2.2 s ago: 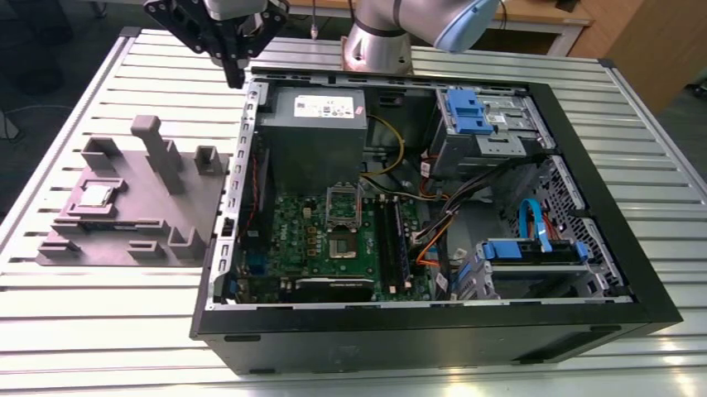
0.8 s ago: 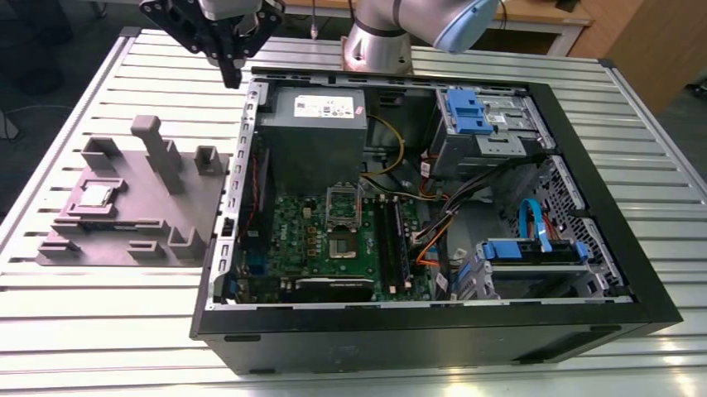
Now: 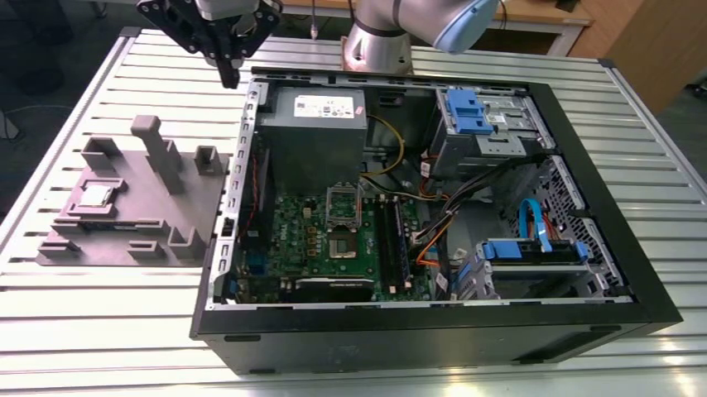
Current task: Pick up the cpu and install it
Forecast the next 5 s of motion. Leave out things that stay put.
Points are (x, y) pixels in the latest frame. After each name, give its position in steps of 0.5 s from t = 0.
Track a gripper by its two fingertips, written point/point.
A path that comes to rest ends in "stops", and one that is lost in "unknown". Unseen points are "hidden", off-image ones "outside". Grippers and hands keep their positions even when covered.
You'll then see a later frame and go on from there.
gripper: (233, 88)/(233, 88) (232, 88)/(232, 88) (232, 88)/(232, 88) (230, 88)/(230, 88) (228, 88)/(228, 88) (226, 88)/(226, 88) (224, 88)/(224, 88) (222, 88)/(221, 88) (220, 88)/(219, 88) stops

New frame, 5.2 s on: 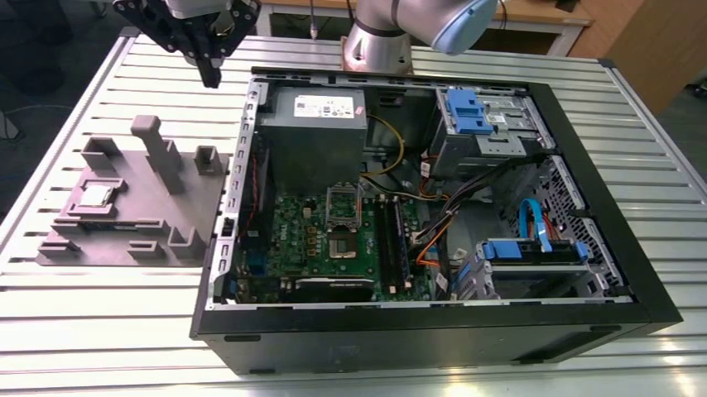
gripper: (215, 88)/(214, 88) (212, 88)/(212, 88) (210, 88)/(210, 88) (208, 88)/(207, 88) (205, 88)/(205, 88) (204, 88)/(204, 88) (203, 88)/(203, 88) (202, 88)/(202, 88) stops

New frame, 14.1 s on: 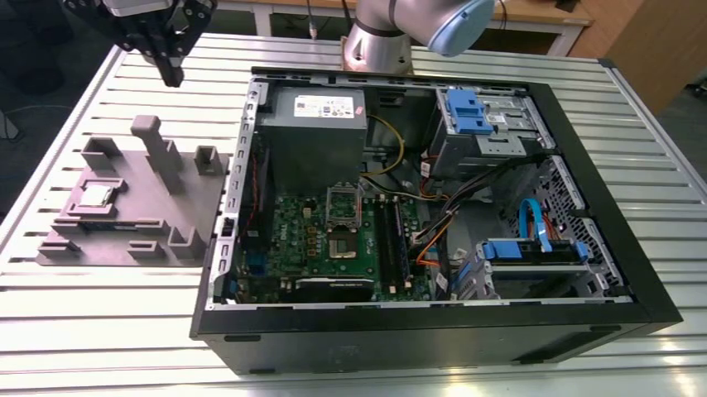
gripper: (177, 88)/(176, 88) (175, 88)/(175, 88) (174, 88)/(173, 88) (172, 88)/(172, 88) (171, 88)/(171, 88) (170, 88)/(169, 88) (168, 88)/(168, 88) (166, 88)/(166, 88) stops

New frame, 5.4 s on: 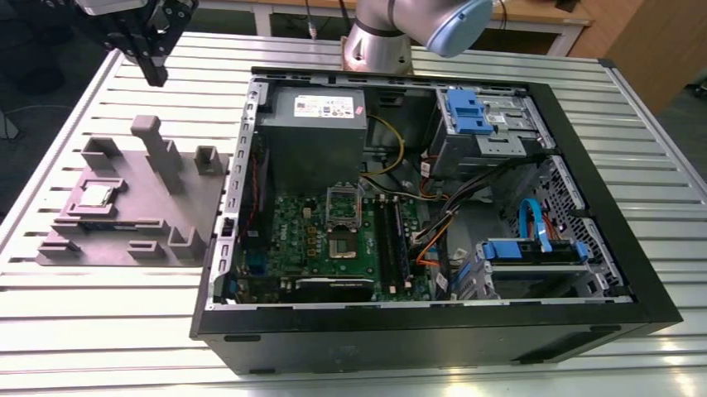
gripper: (160, 88)/(160, 88) (159, 88)/(158, 88) (156, 88)/(155, 88) (150, 88)/(150, 88) (146, 88)/(146, 88) (142, 88)/(142, 88) (140, 88)/(140, 88) (138, 88)/(138, 88) (137, 89)/(137, 88) (128, 89)/(128, 89) (128, 89)/(128, 89)

